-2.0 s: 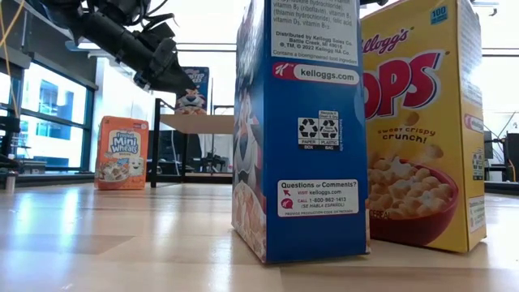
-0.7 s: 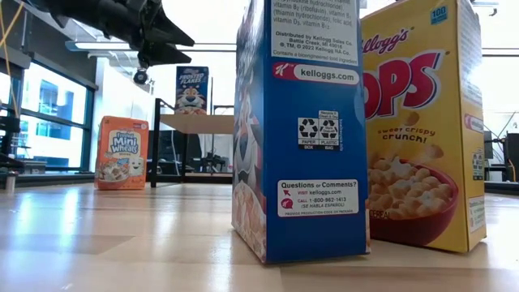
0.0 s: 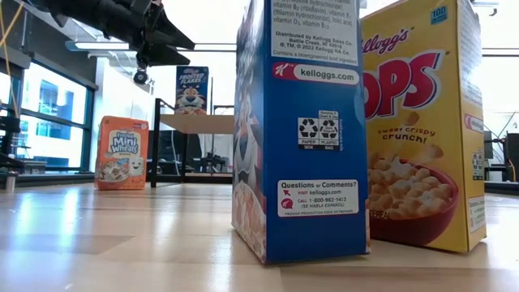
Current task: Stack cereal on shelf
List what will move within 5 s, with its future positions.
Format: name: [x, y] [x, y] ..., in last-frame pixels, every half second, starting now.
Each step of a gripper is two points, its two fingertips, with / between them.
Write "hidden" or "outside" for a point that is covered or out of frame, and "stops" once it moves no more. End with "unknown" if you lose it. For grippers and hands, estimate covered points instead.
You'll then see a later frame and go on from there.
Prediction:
robot's left gripper: [191, 62]/[195, 48] [191, 62]/[196, 48] [191, 62]/[196, 48] [191, 62]/[196, 48] [191, 61]/[196, 47] [194, 54]/[199, 38] [194, 54]/[198, 39] [197, 63]/[202, 49] [200, 72]/[205, 59] stops
robot's right gripper: outside outside outside outside outside outside [408, 14]/[394, 30] [321, 18]/[319, 26] [303, 35]/[304, 40] [276, 46]/[277, 49] [269, 63]/[272, 64]

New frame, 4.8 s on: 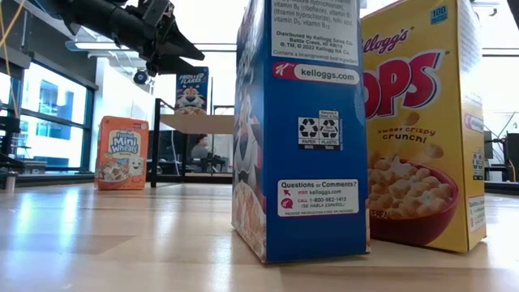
robot's right gripper: [268, 61]/[270, 62] [272, 60]/[274, 63] [273, 51]/[276, 55] [275, 65]/[278, 69] [273, 77]/[275, 79] [273, 78]/[275, 79] [271, 77]/[273, 79] [267, 74]/[270, 77] [270, 77]/[273, 78] [283, 59]/[288, 63] [280, 51]/[282, 63]

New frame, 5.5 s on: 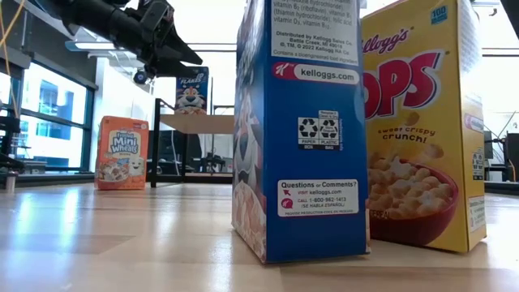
robot's right gripper: [255, 87]/[258, 94] [252, 97]/[258, 98] [257, 102]/[265, 102] [258, 103]/[267, 104] [241, 89]/[248, 92] [245, 93]/[252, 96] [242, 90]/[250, 93] [239, 88]/[248, 89] [240, 95]/[249, 97] [240, 99]/[250, 100] [237, 85]/[246, 87]

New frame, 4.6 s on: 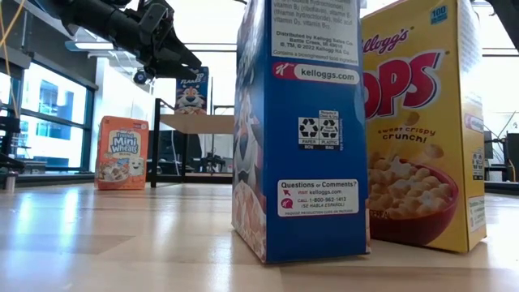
robot's left gripper: [197, 77]/[202, 66] [197, 78]/[202, 65] [195, 71]/[200, 57] [153, 68]/[161, 59] [131, 79]/[140, 72] [125, 88]/[135, 82] [116, 100]/[125, 98] [108, 125]/[116, 125] [113, 131]/[120, 130] [113, 132]/[116, 130] [113, 131]/[115, 130]
robot's right gripper: [239, 98]/[249, 100] [238, 83]/[247, 85] [256, 83]/[261, 84] [263, 73]/[268, 75] [270, 44]/[274, 51] [272, 39]/[276, 47] stops

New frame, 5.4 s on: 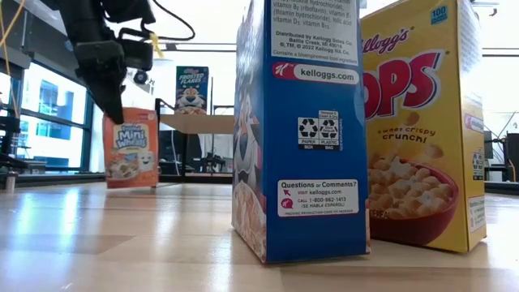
orange Mini Wheats cereal box: [131, 148] [164, 122] [199, 93] [222, 52] [243, 18] [253, 13] [259, 8] [260, 5] [260, 5] [257, 9] [267, 18]
robot's left gripper: [121, 127]/[122, 124] [154, 105]/[154, 101] [183, 82]/[182, 74] [201, 52]/[199, 41] [221, 23]/[218, 11] [232, 28]/[231, 18] [236, 18]/[236, 7] [236, 17]/[236, 6] [237, 15]/[237, 2] outside outside
robot's right gripper: [272, 34]/[275, 45] [272, 34]/[275, 45] [271, 24]/[273, 42] outside/[247, 19] outside/[243, 14] outside/[245, 16] [248, 0]/[250, 22] [248, 3]/[250, 17] [248, 3]/[249, 15] [250, 6]/[251, 17] [268, 25]/[267, 32]

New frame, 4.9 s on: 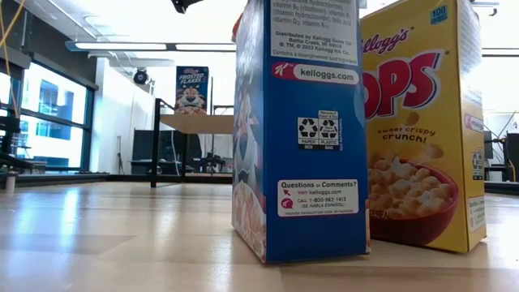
robot's left gripper: outside outside outside outside [226, 7]/outside [224, 15]/[231, 2] stops
robot's right gripper: [261, 25]/[261, 33] [291, 20]/[288, 28] [308, 50]/[306, 56] [316, 47]/[317, 51] [327, 52]/[326, 57] [324, 61]/[322, 66] [320, 75]/[318, 79] [321, 76]/[319, 81] [320, 79]/[319, 84] [319, 80]/[320, 86] [322, 75]/[323, 82]

